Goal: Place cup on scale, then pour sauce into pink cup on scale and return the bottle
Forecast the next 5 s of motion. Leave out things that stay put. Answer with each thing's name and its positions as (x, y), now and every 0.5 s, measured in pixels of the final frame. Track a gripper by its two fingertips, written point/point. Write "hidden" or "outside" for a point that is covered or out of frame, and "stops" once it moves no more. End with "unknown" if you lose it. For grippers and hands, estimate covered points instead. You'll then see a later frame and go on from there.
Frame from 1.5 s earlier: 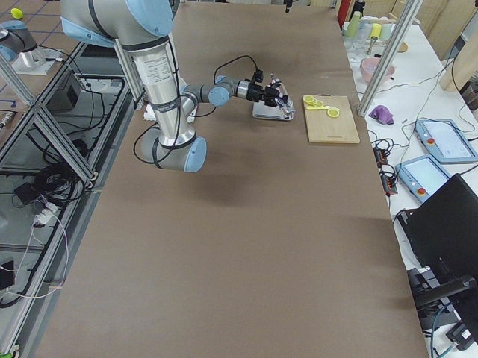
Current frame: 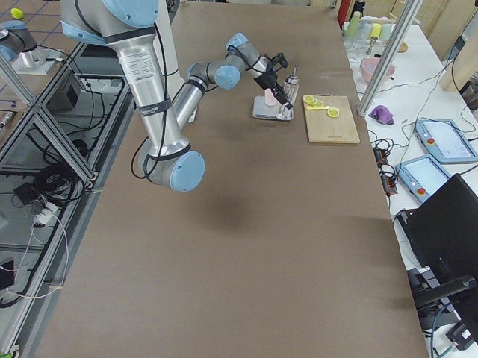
clear glass sauce bottle: (288, 95) (301, 124) (314, 153) (316, 166) (309, 167) (301, 168) (298, 169) (297, 169) stops
robot's right gripper: (288, 103)/(291, 109) (304, 131)/(306, 141) (315, 162)/(316, 175) (316, 165)/(317, 178) (309, 167)/(309, 179) (303, 168)/(304, 180) (300, 168)/(301, 180) (299, 168)/(299, 179) (298, 168)/(298, 179) stops

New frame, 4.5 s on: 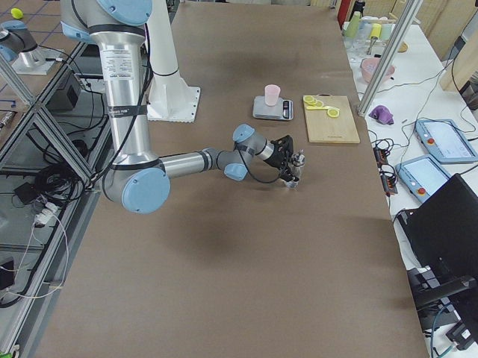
robot's right gripper: (297, 168)/(298, 180) (295, 166)/(297, 182) (279, 166)/(281, 182) (259, 154)/(260, 172) (269, 146)/(271, 166) (293, 144)/(298, 165) (291, 175)/(295, 197) (275, 208)/(276, 233) (265, 224)/(265, 251) stops

